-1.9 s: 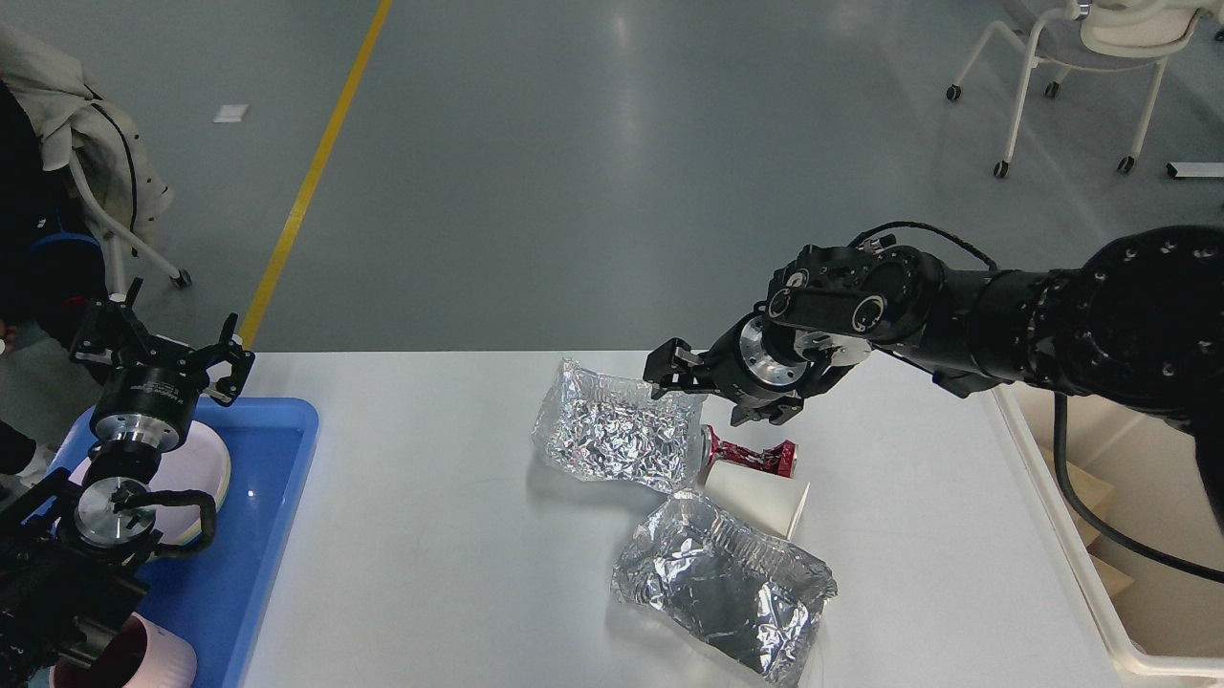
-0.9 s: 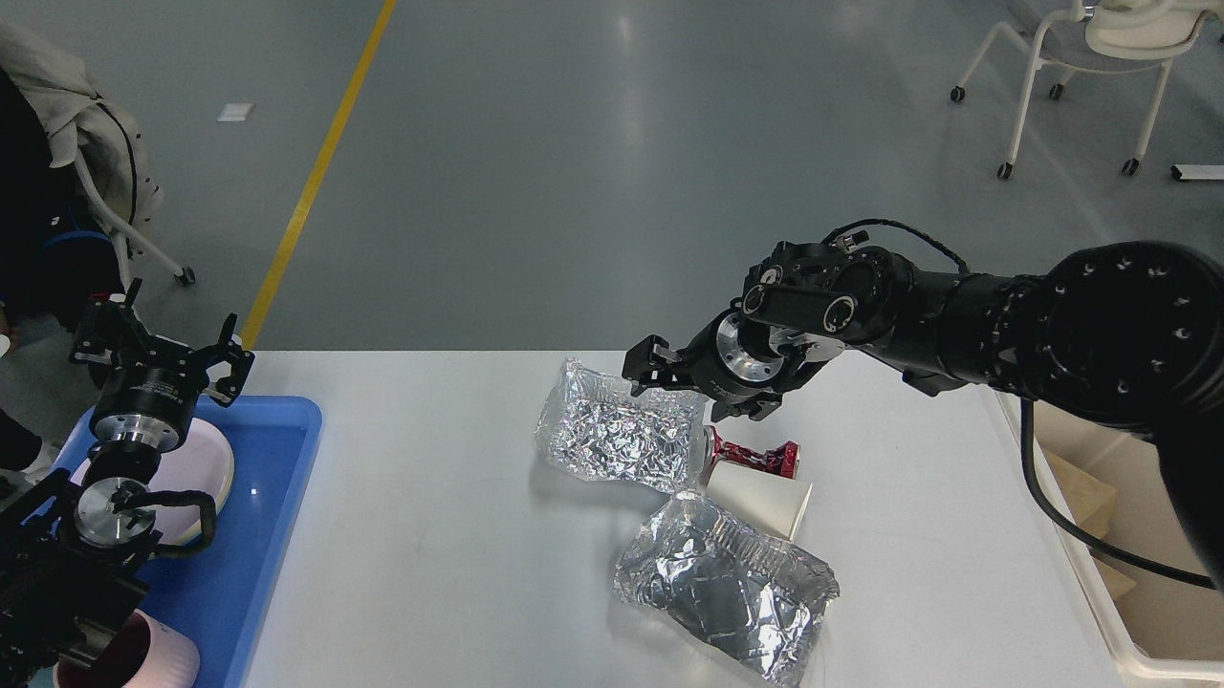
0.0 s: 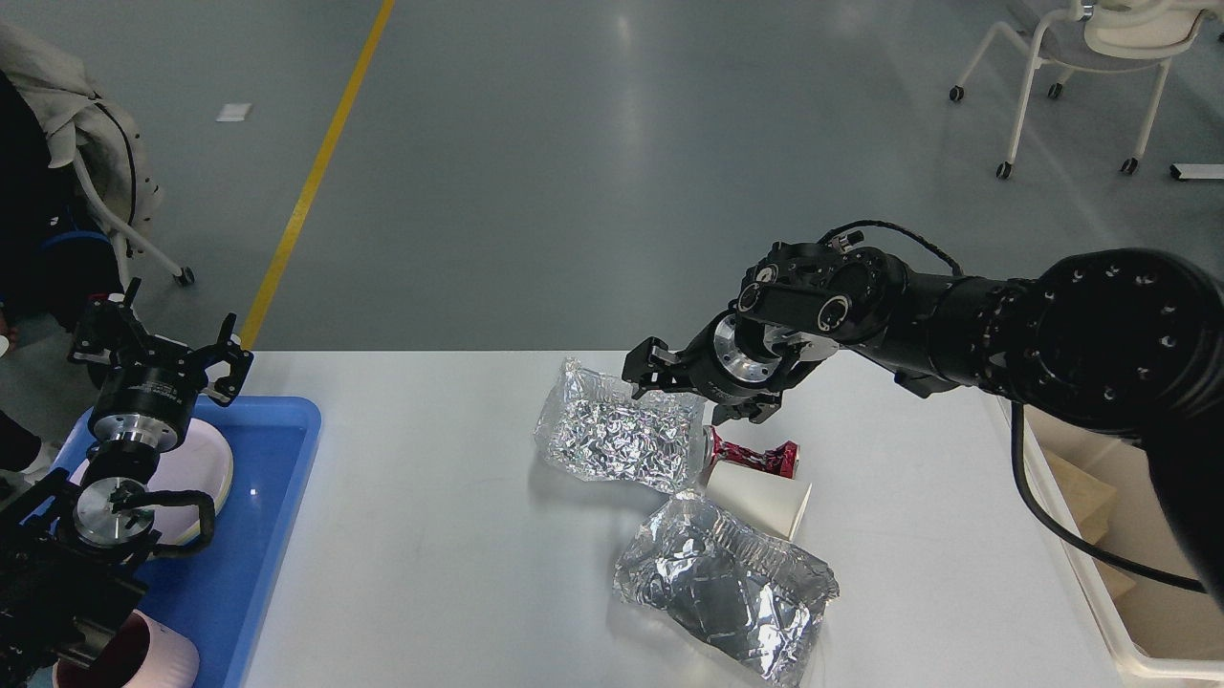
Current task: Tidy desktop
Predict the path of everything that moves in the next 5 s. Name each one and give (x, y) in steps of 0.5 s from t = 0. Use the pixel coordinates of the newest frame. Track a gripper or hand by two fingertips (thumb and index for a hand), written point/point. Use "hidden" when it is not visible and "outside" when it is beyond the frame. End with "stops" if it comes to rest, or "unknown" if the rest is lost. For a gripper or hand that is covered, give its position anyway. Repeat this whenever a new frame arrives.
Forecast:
crumpled foil container: (618, 428) (618, 428) (618, 428) (618, 428) (618, 428) (618, 428) (622, 428) (636, 413) (685, 379) (913, 345) (1133, 405)
human hand: outside (33, 321)/(25, 350) (28, 328)/(21, 354) (33, 329)/(24, 352) (33, 330)/(28, 348) (29, 331)/(32, 346) (35, 330)/(39, 341) (20, 326)/(27, 344) (16, 331)/(20, 346) (26, 317)/(34, 329) (33, 318)/(47, 331)
robot's right gripper: (635, 382)/(707, 407) (635, 382)/(707, 407) (631, 382)/(703, 407) (626, 405)/(696, 430) (638, 409)/(705, 437) (686, 428)/(730, 451) (706, 442)/(706, 442) (701, 430)/(701, 430) (763, 333)/(763, 333) (951, 305)/(951, 305) outside

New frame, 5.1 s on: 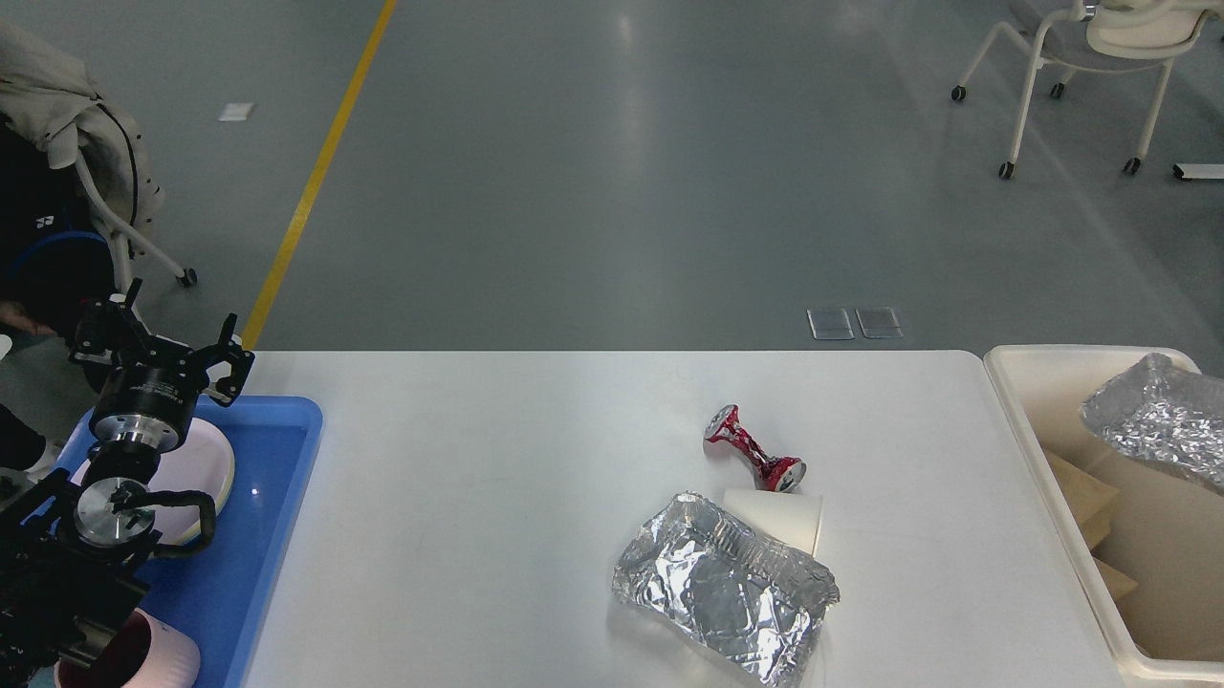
crumpled foil container: (1176, 422) (1166, 477) (1128, 540) (1119, 584) stops
human hand: (34, 319)/(50, 333) (21, 323)/(31, 334) (23, 324)/(34, 336) outside outside outside outside outside outside (52, 327)/(78, 327) (38, 336)/(67, 338)
robot's right gripper: outside outside outside (1133, 295)/(1192, 355) (829, 164)/(898, 202) (689, 334)/(775, 345) (707, 364)/(790, 372) (760, 407)/(835, 425) (742, 438)/(814, 449) (760, 452)/(808, 462) (764, 468)/(790, 476)

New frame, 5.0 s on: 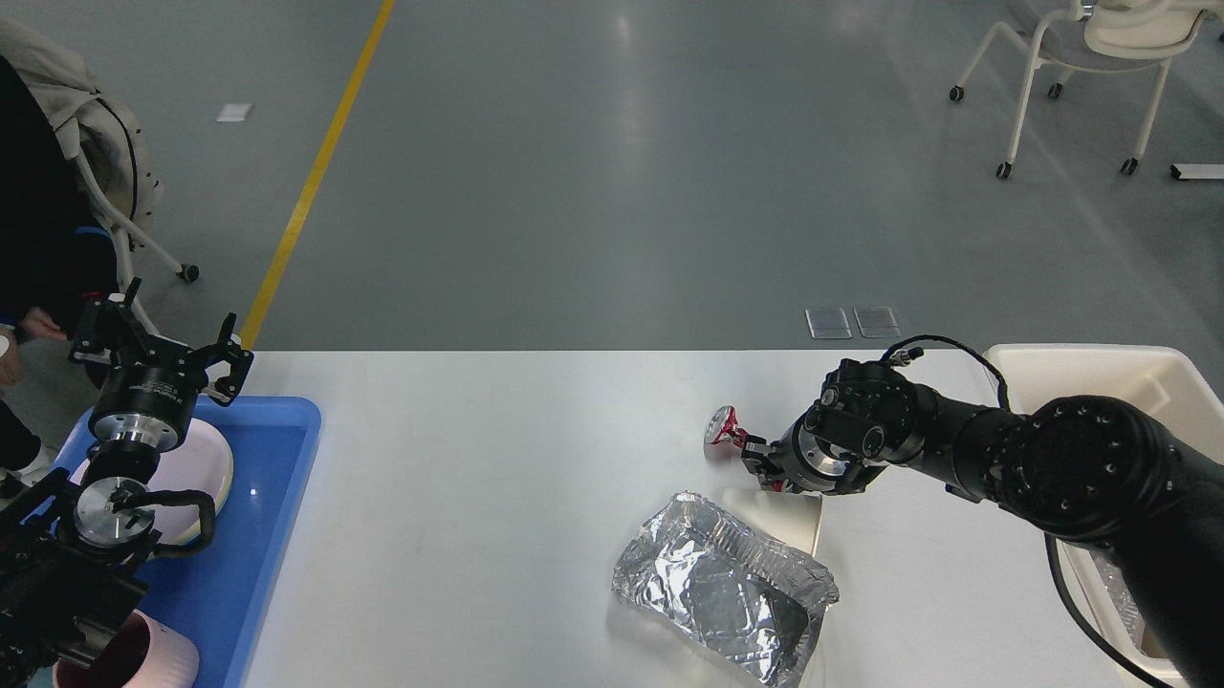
crushed red can: (752, 451) (742, 438) (733, 423) (751, 351) (742, 329) (928, 334) (1097, 391) (1121, 453) hidden hidden hidden
robot's right gripper: (764, 468)/(790, 476) (770, 465)/(770, 465) (768, 449)/(768, 449) (794, 363)/(794, 363) (793, 337)/(793, 337) (969, 362)/(969, 362) (1187, 432)/(1187, 432) (1187, 463)/outside (1175, 420)/outside (910, 229)/(973, 276) (682, 362)/(775, 377)

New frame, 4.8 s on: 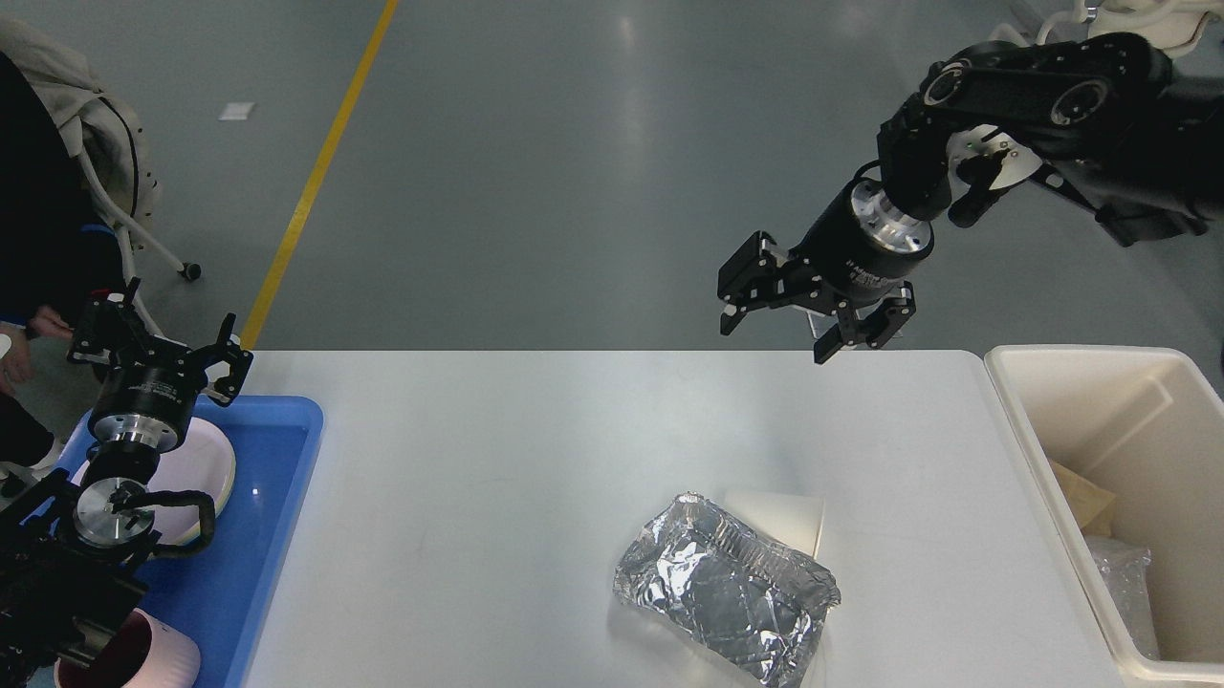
white paper cup: (773, 522) (773, 522) (777, 522) (781, 523) (784, 524) (782, 523) (780, 522) (772, 520) (749, 513) (764, 457) (807, 394)
robot's right gripper: (716, 323)/(801, 349) (711, 357)/(801, 369) (733, 455)/(810, 479) (733, 488)/(805, 516) (742, 482)/(814, 513) (754, 455)/(829, 481) (783, 485)/(857, 517) (780, 512)/(797, 522) (776, 518)/(776, 518) (792, 452)/(792, 452) (839, 358)/(839, 358)

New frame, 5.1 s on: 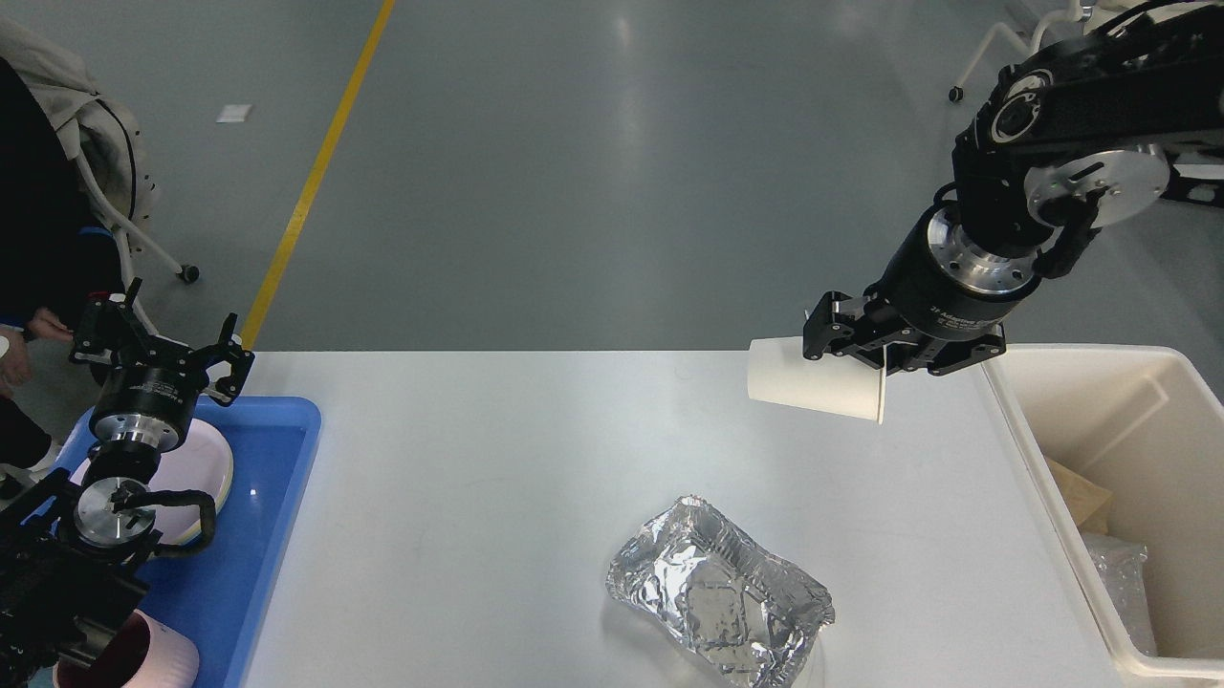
white paper cup: (818, 378) (1018, 390) (1112, 426) (1144, 503) (1139, 598) (1138, 617) stops
human hand: (42, 334)/(73, 338) (42, 334)/(73, 338) (42, 334)/(73, 338) (44, 333)/(75, 336) (43, 334)/(73, 338) (42, 333)/(70, 337) (41, 306)/(64, 321) (43, 292)/(68, 312) (44, 292)/(70, 312) (41, 295)/(67, 313) (35, 300)/(59, 316)
robot's right gripper: (852, 364)/(852, 364) (1056, 388)/(1056, 388) (1144, 437)/(1144, 437) (1151, 463)/(1215, 529) (1123, 457)/(1181, 524) (970, 250)/(1029, 307) (755, 384)/(849, 393) (847, 456)/(940, 480) (900, 522)/(975, 581) (822, 603)/(894, 667) (770, 623)/(835, 686)

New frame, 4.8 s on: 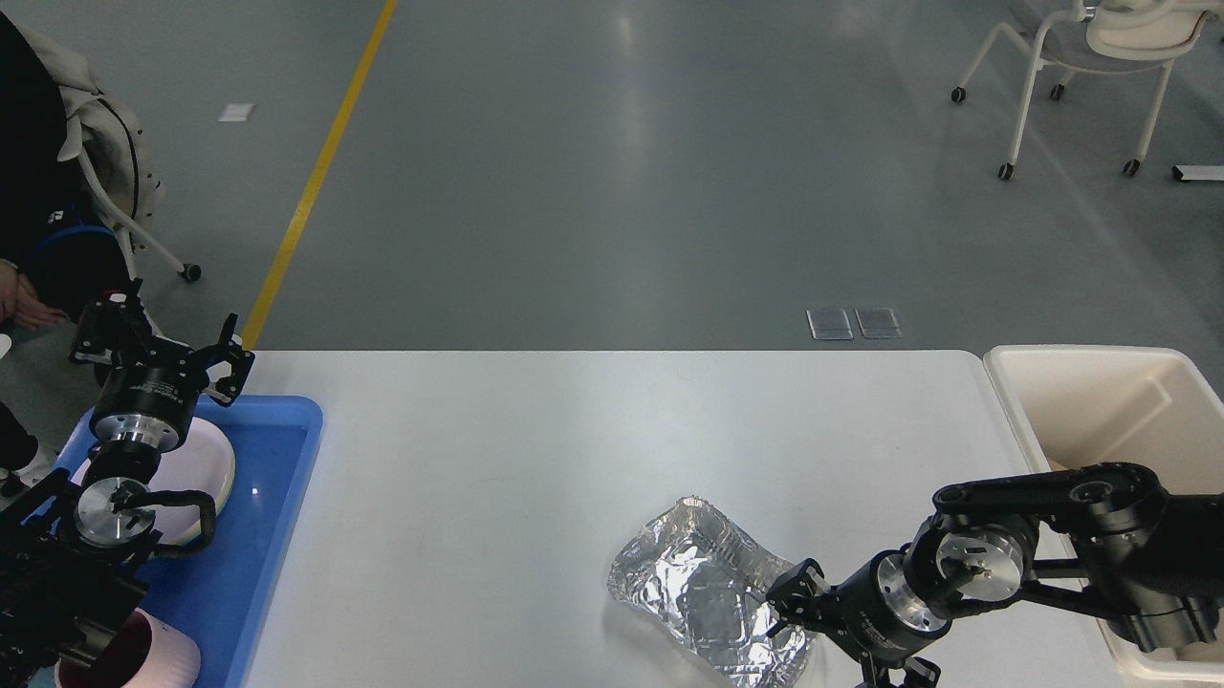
rectangular foil tray: (719, 594) (719, 594) (723, 584) (734, 549) (737, 420) (867, 329) (1098, 343) (1127, 437) hidden hidden hidden
human hand: (38, 300)/(63, 317) (29, 300)/(50, 315) (21, 294)/(37, 305) (23, 286)/(28, 301) stops
robot's right gripper: (770, 623)/outside (788, 654)/(819, 686) (784, 655)/(784, 655) (789, 645)/(789, 645) (851, 444)/(851, 444) (930, 355)/(930, 355) (1194, 401)/(1194, 401) outside (1216, 451)/outside (970, 250)/(1039, 304) (827, 93)/(864, 175)

